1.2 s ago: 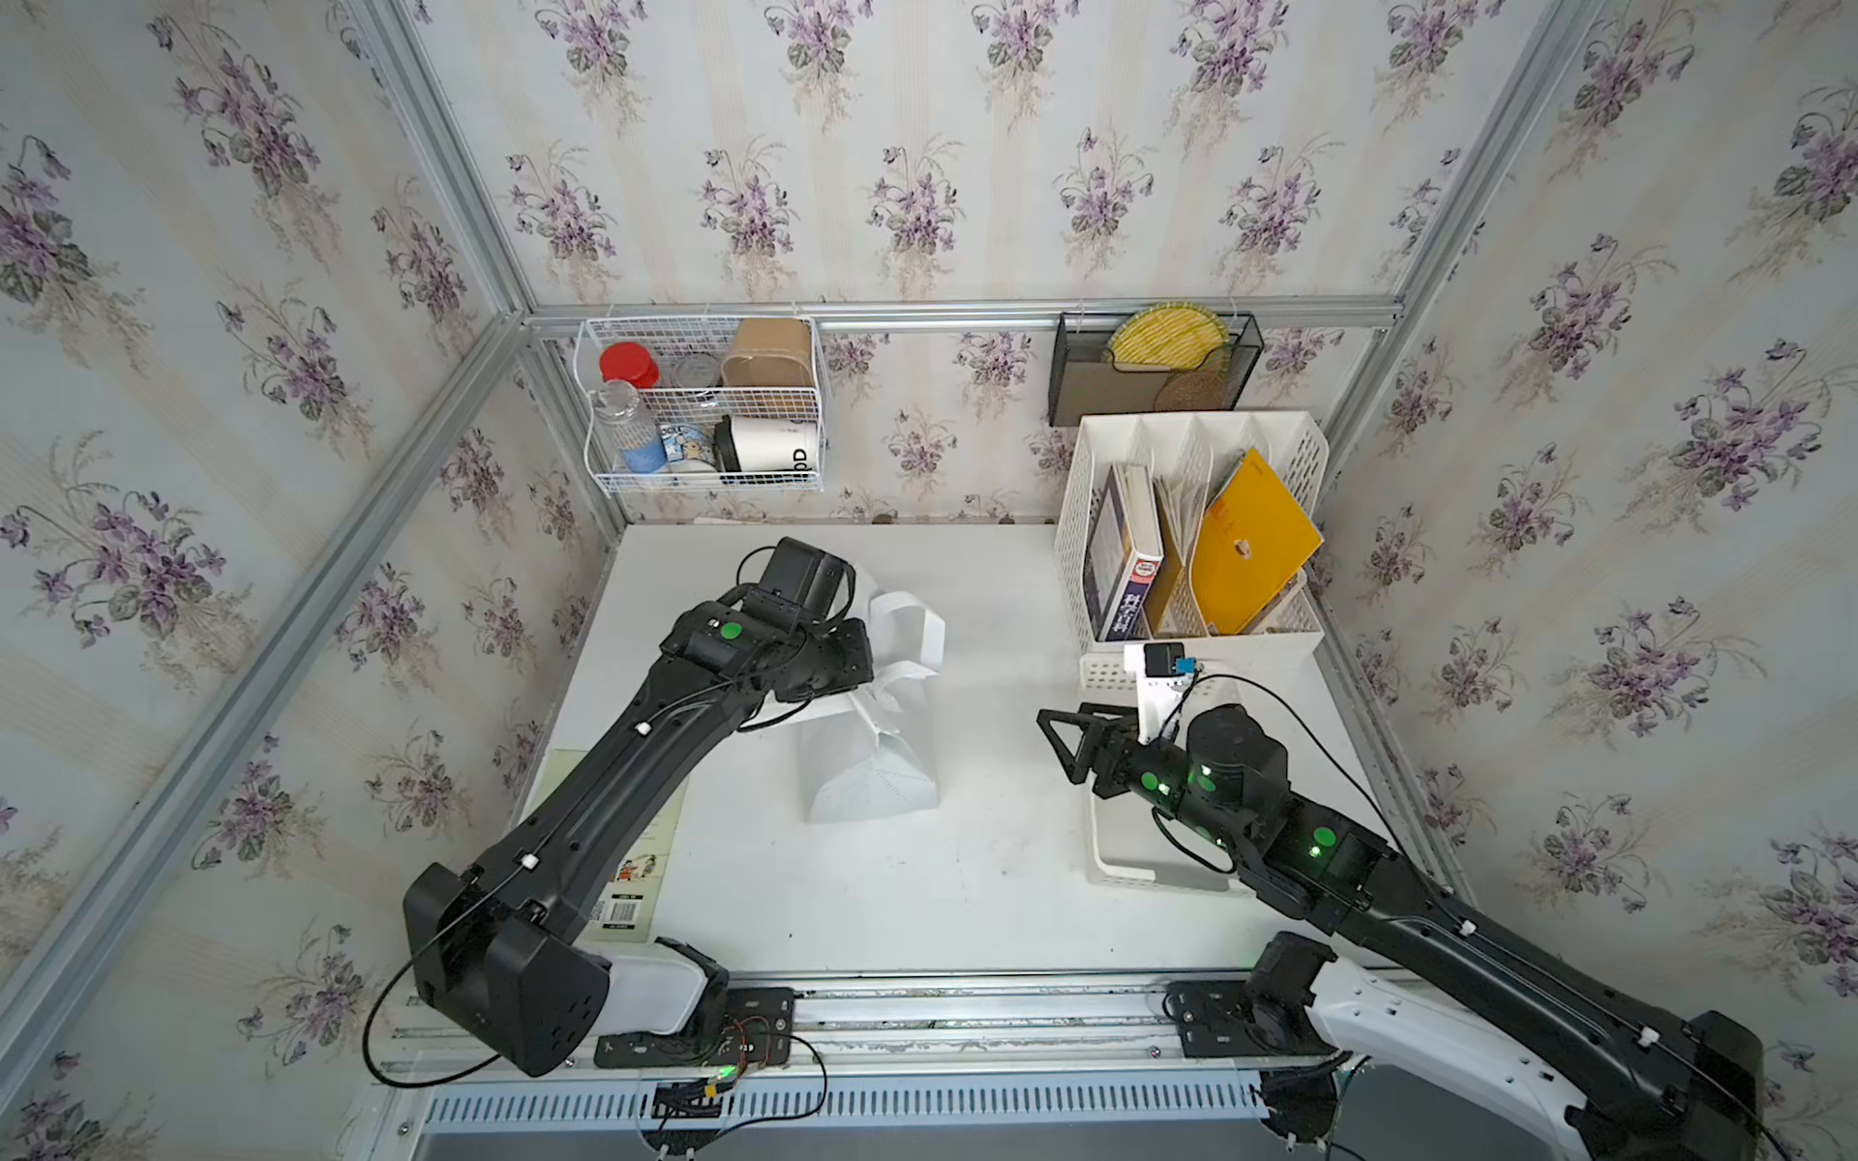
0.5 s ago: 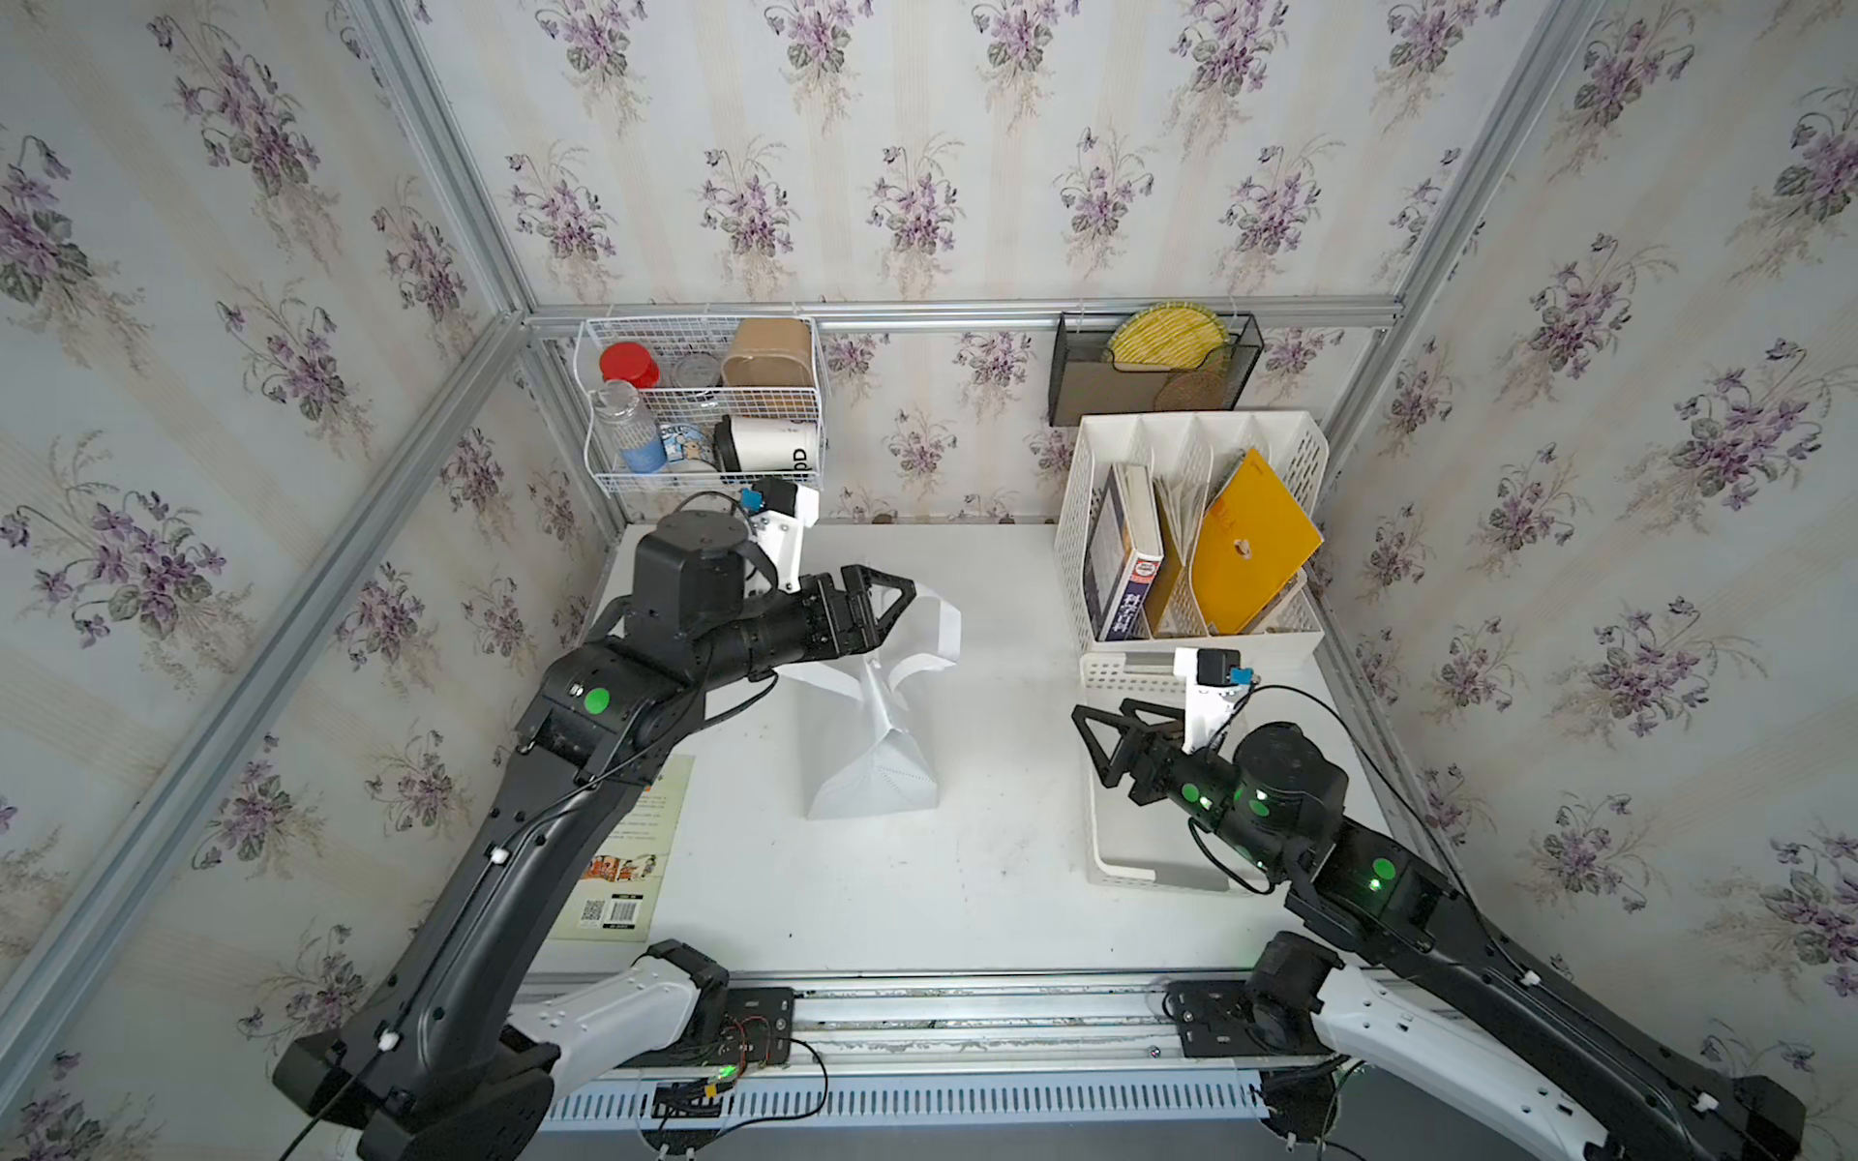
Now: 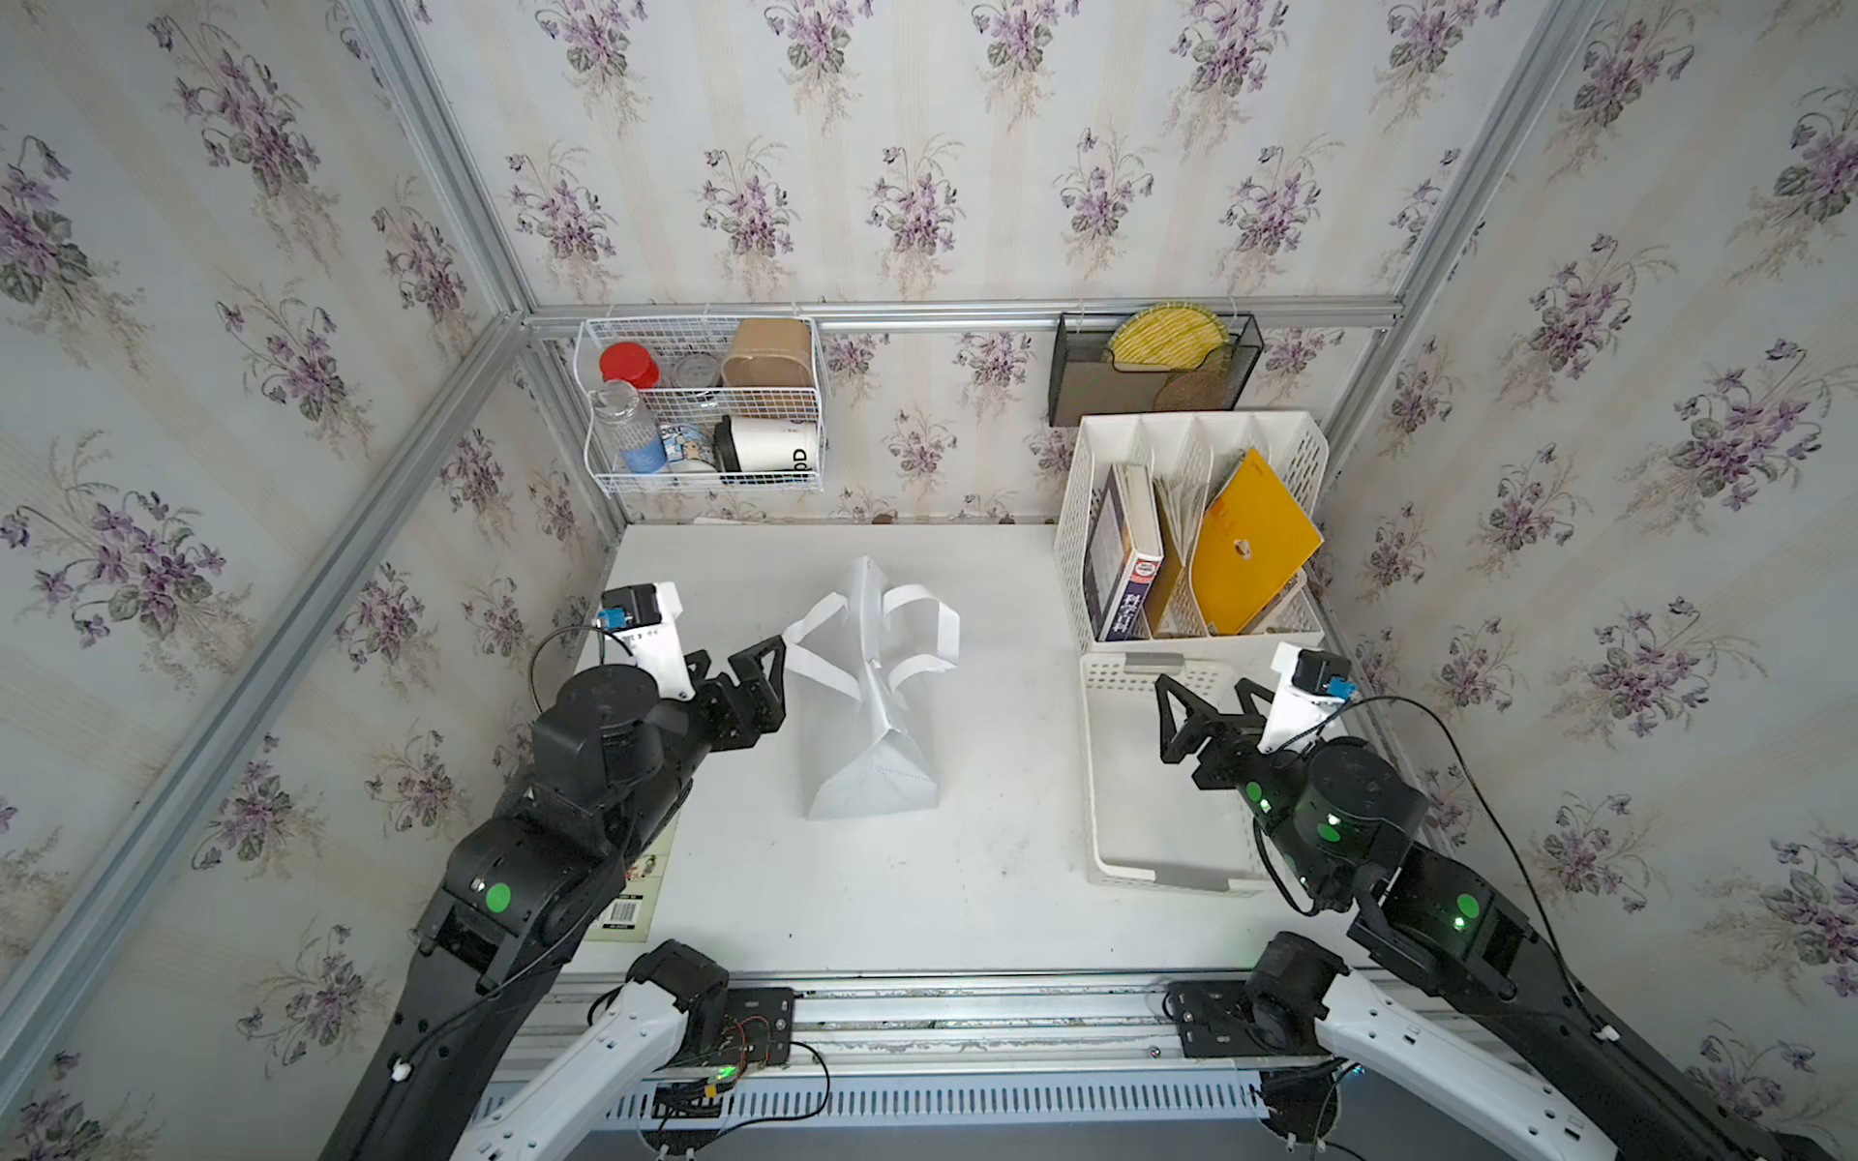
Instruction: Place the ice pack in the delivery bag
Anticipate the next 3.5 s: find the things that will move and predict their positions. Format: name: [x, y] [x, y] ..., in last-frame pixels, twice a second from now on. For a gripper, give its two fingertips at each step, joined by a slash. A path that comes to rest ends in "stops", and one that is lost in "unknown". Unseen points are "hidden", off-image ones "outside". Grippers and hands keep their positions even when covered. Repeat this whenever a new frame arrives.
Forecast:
robot's left gripper: [710, 654]/[781, 641] [629, 717]/[715, 688] [626, 752]/[703, 720] [658, 718]/[734, 701] [668, 705]/[740, 692] [669, 684]/[740, 672] [683, 674]/[753, 665] [687, 670]/[757, 664]
robot's right gripper: [1159, 679]/[1236, 682] [1192, 680]/[1281, 697] [1214, 691]/[1297, 712] [1222, 699]/[1302, 722] [1185, 669]/[1261, 675] [1171, 669]/[1242, 670] [1184, 657]/[1257, 665] [1184, 657]/[1257, 665]

